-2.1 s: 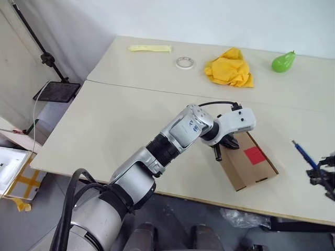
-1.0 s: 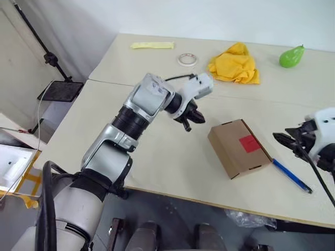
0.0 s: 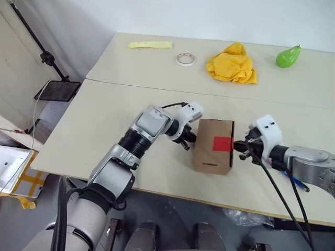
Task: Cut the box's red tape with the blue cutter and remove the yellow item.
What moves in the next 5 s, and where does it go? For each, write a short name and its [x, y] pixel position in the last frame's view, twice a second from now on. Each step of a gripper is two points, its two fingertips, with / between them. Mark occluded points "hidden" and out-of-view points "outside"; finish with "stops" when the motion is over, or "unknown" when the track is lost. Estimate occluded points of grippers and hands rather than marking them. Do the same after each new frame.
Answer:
blue cutter: [288, 174] [288, 174] [288, 174] [288, 174] hidden [285, 175] [279, 174] [278, 173] [277, 173] [279, 173] [281, 174]
left gripper: [198, 142]/[199, 140] [192, 140]/[193, 138] [186, 133]/[187, 131] [207, 130]/[208, 128] [212, 136]/[213, 134] [219, 143]/[220, 141] [210, 142]/[211, 140] [207, 142]/[208, 140] stops
right gripper: [232, 146]/[232, 143] [228, 150]/[228, 147] [242, 139]/[243, 138] [222, 147]/[223, 145] [228, 151]/[229, 149] [235, 154]/[236, 152] [232, 174]/[233, 172] [226, 164]/[226, 162] [223, 156]/[223, 153] stops

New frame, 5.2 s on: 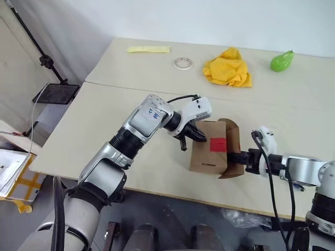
blue cutter: [282, 174] [285, 176] [283, 173] [283, 173] [283, 173] [284, 175] [285, 176] [285, 176] [287, 177] [289, 179] [290, 180]
cardboard box with red tape: [214, 148] [223, 137] [223, 131] [221, 132] [220, 133] [226, 137] [228, 139] [225, 138] [223, 143] [221, 149] [220, 153]
yellow plush toy: hidden hidden hidden hidden hidden [227, 136] [224, 137] [220, 138] [215, 143] [210, 149] [206, 153]
left gripper: [206, 142]/[207, 140] [204, 140]/[206, 138] [196, 137]/[197, 135] [202, 127]/[203, 125] [222, 124]/[223, 122] [216, 129]/[217, 127] [213, 130]/[214, 128] [216, 130]/[217, 128] [206, 137]/[207, 135] [196, 145]/[197, 143] [187, 150]/[188, 148]
right gripper: [223, 157]/[224, 155] [238, 140]/[238, 137] [238, 132]/[238, 129] [236, 134]/[237, 131] [234, 133]/[235, 130] [244, 140]/[244, 137] [246, 142]/[246, 139] [238, 136]/[239, 133] [242, 146]/[243, 143] [246, 155]/[247, 152] [249, 161]/[250, 158]

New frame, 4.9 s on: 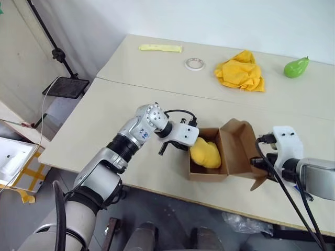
blue cutter: [291, 180] [290, 179] [288, 178] [287, 178] [287, 178] [286, 177] [285, 177] [283, 173] stops
cardboard box with red tape: [220, 153] [223, 151] [222, 150] [222, 150] [223, 152] [218, 149] [212, 142] [207, 138] stops
yellow plush toy: [205, 153] [207, 152] [206, 151] [205, 150] [205, 151] [204, 128] [203, 92] [163, 78] [127, 110] stops
left gripper: [187, 151]/[188, 149] [186, 147]/[187, 145] [191, 152]/[197, 141] [200, 160]/[211, 138] [204, 160]/[214, 143] [205, 133]/[210, 123] [206, 93]/[205, 85] [168, 78]/[165, 71] [135, 112]/[129, 104] [142, 118]/[135, 102] [141, 141]/[135, 121]
right gripper: [250, 162]/[251, 159] [247, 156]/[248, 154] [252, 156]/[262, 147] [252, 164]/[273, 147] [250, 170]/[275, 152] [252, 167]/[275, 148] [257, 159]/[278, 136] [260, 155]/[280, 131] [260, 152]/[275, 128] [263, 153]/[279, 130] [269, 161]/[285, 142]

